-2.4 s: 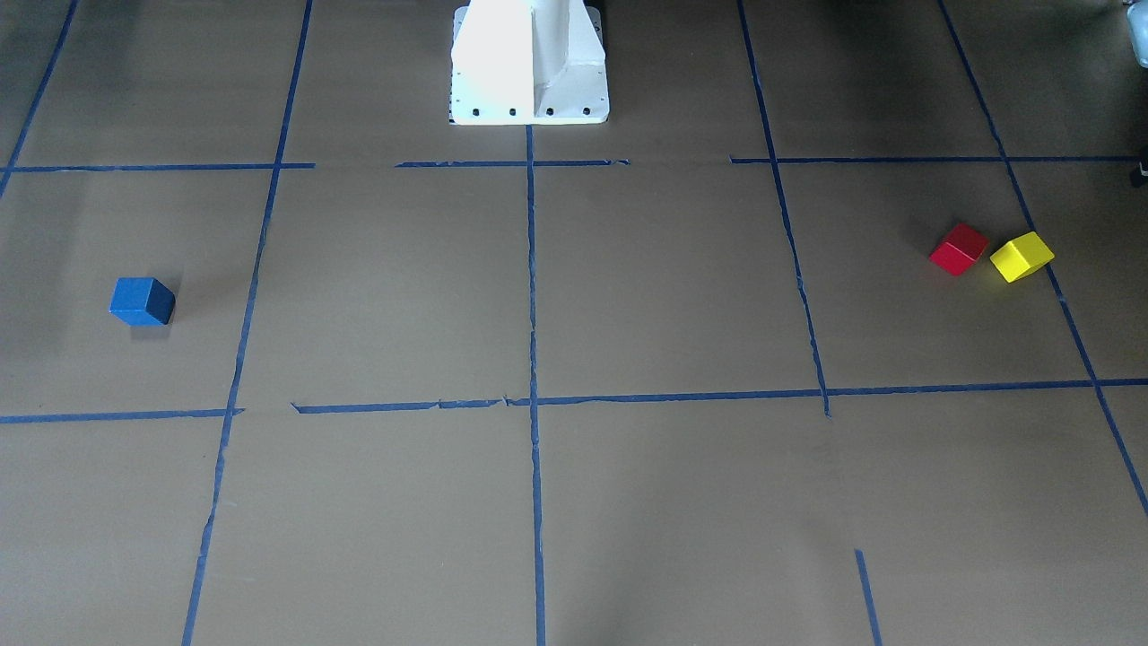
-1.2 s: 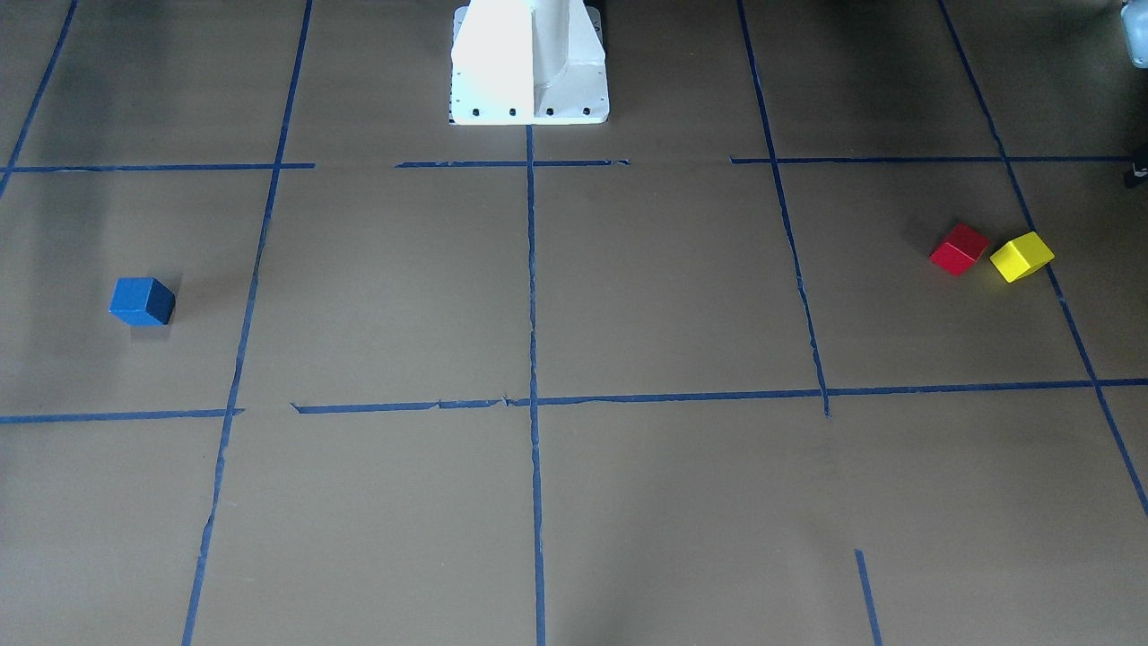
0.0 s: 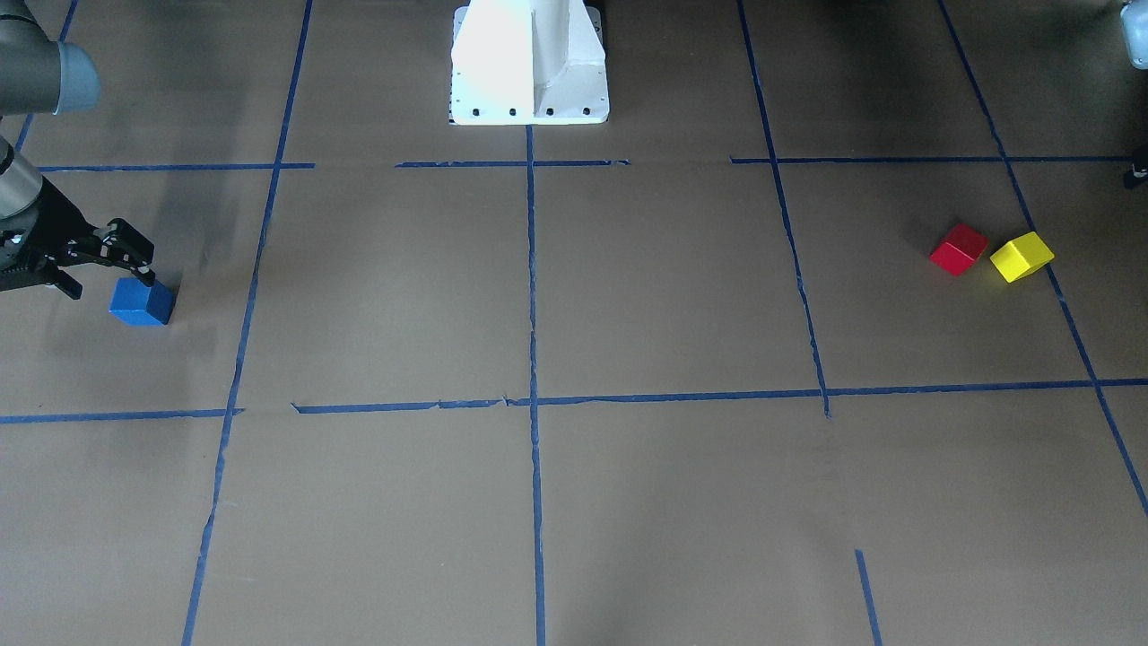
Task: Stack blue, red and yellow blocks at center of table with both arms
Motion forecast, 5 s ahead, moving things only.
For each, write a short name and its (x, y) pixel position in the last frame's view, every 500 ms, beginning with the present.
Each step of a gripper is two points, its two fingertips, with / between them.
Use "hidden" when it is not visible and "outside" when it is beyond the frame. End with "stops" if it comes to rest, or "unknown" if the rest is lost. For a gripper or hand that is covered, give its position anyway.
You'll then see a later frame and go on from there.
blue block: (142, 301) (142, 301) (163, 303) (197, 305) (230, 307) (411, 302) (501, 298) (525, 296) stops
robot's right gripper: (123, 286)/(50, 298) (134, 294)/(62, 304) (151, 297)/(81, 308) (150, 305)/(110, 311) (250, 308)/(208, 317) (455, 305)/(416, 309) (536, 305)/(499, 305) (538, 308)/(502, 307) (547, 307)/(503, 306) (563, 306)/(498, 308) (430, 331)/(352, 341)

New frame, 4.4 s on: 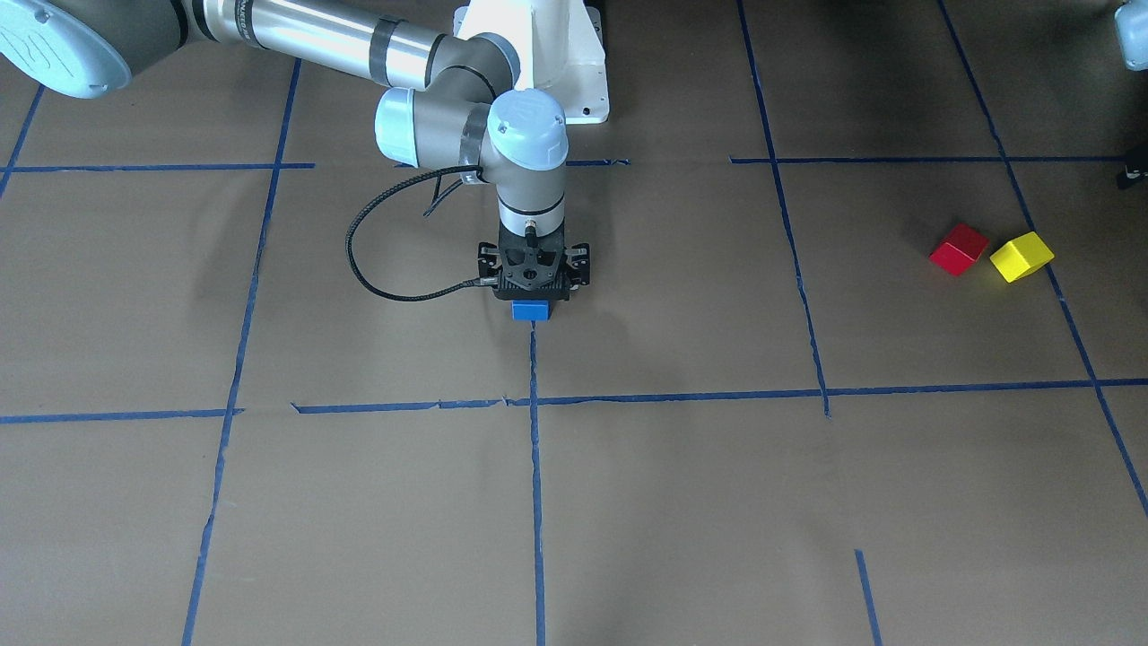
robot's left gripper: outside/(1120, 185) outside/(1115, 189) outside/(1118, 214) outside/(1114, 230) (1146, 259)/(1073, 236) (1100, 255)/(1033, 233) (1048, 267)/(988, 241) (1028, 264)/(971, 237) (1004, 262)/(950, 233) (988, 262)/(937, 233) (963, 263)/(933, 245)
robot's right gripper: (565, 304)/(502, 304) (486, 323)/(412, 329) (180, 342)/(86, 368) outside outside stops

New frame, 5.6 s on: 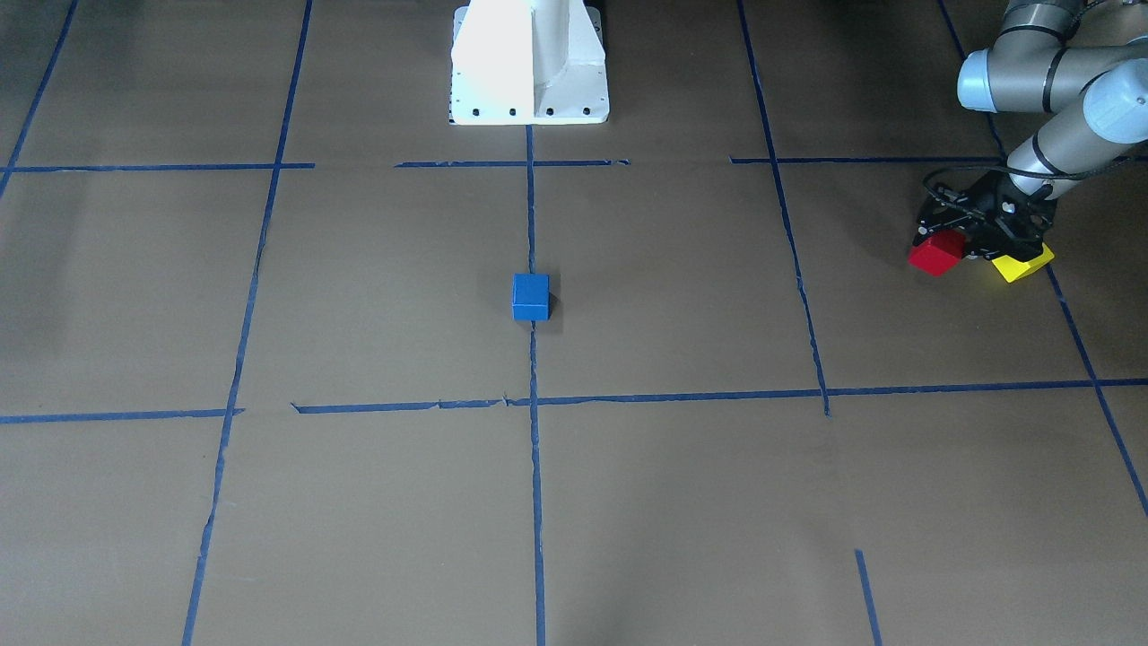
red block: (936, 251) (849, 263) (762, 276) (689, 279) (624, 278) (559, 277) (532, 276) stops
robot's left gripper: (945, 264)/(914, 248) (884, 285)/(851, 275) (736, 284)/(699, 281) (578, 269)/(539, 271) (545, 275)/(507, 278) (552, 282)/(514, 282) (549, 282)/(511, 281) (548, 282)/(510, 281) (549, 281)/(508, 279) (550, 283)/(496, 279) (646, 287)/(578, 279)

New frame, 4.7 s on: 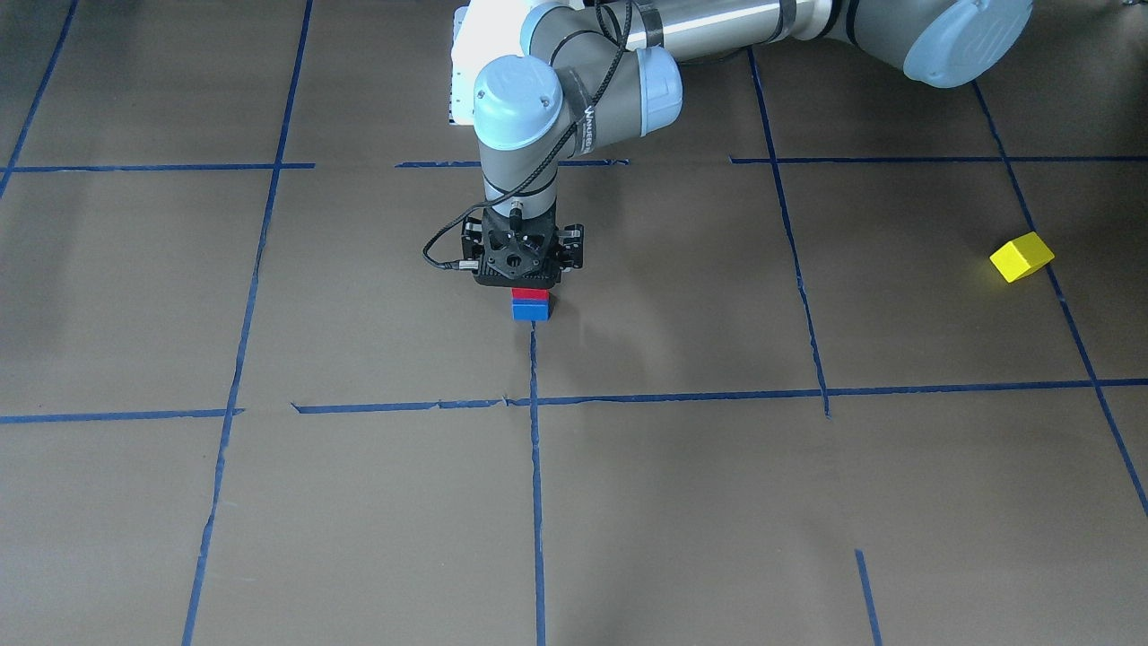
yellow block: (1022, 257) (1022, 257) (1022, 257) (1022, 257) (1022, 257) (1022, 257) (1022, 257) (1010, 255) (997, 253) (934, 249) (735, 242)
robot's left gripper: (573, 286)/(506, 281) (738, 277)/(671, 268) (949, 244)/(882, 245) (1047, 214)/(988, 221) (1051, 226)/(1003, 237) (1047, 239)/(1001, 251) (1046, 251)/(1000, 263) (1037, 256)/(1005, 265) (1017, 259)/(989, 265) (919, 252)/(885, 251) (727, 243)/(687, 236)

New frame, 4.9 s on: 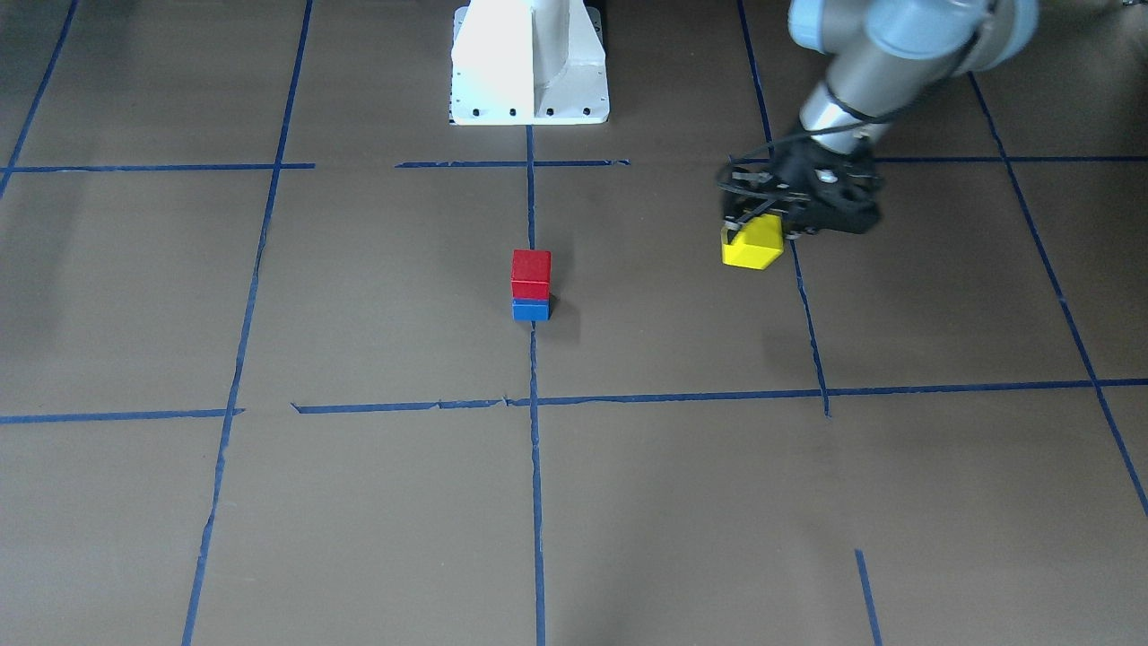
yellow block: (753, 240) (670, 249) (587, 258) (529, 263) stops
robot's left gripper: (769, 250)/(730, 244) (632, 249)/(589, 243) (559, 273)/(518, 272) (548, 270)/(507, 270) (547, 266)/(507, 266) (551, 265)/(511, 265) (553, 260)/(495, 258) (586, 252)/(514, 247) (751, 272)/(678, 260) (990, 262)/(916, 248) outside/(1105, 199)

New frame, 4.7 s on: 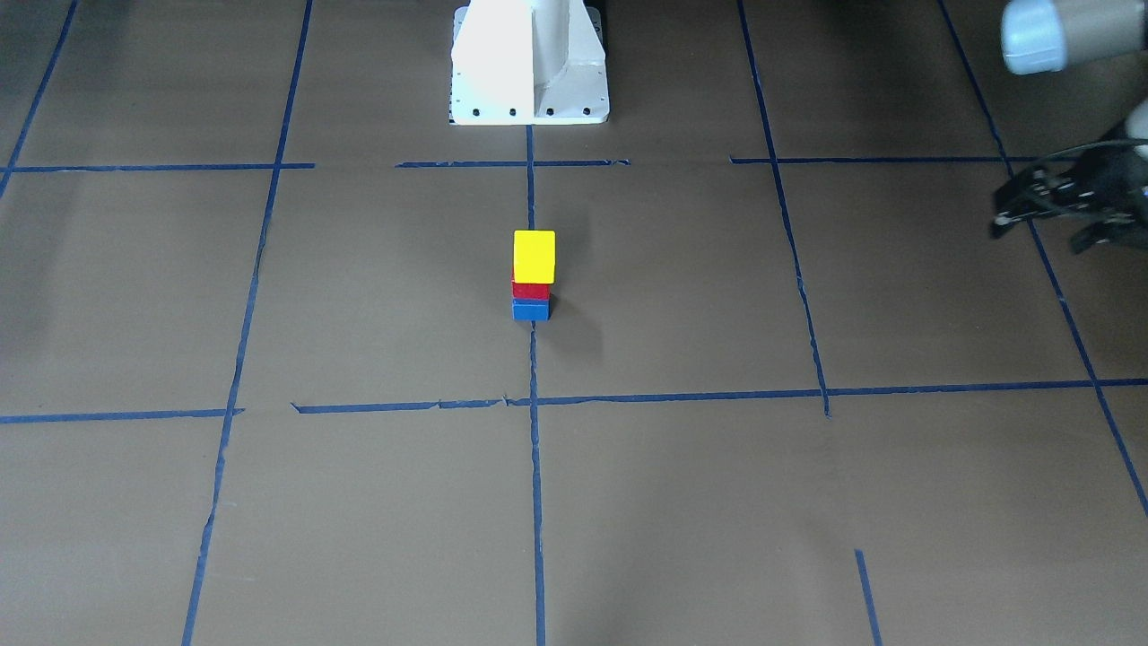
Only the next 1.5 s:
robot's left gripper: (1092, 242)/(1017, 229) outside/(1134, 183) outside/(1141, 169) outside/(1143, 172)

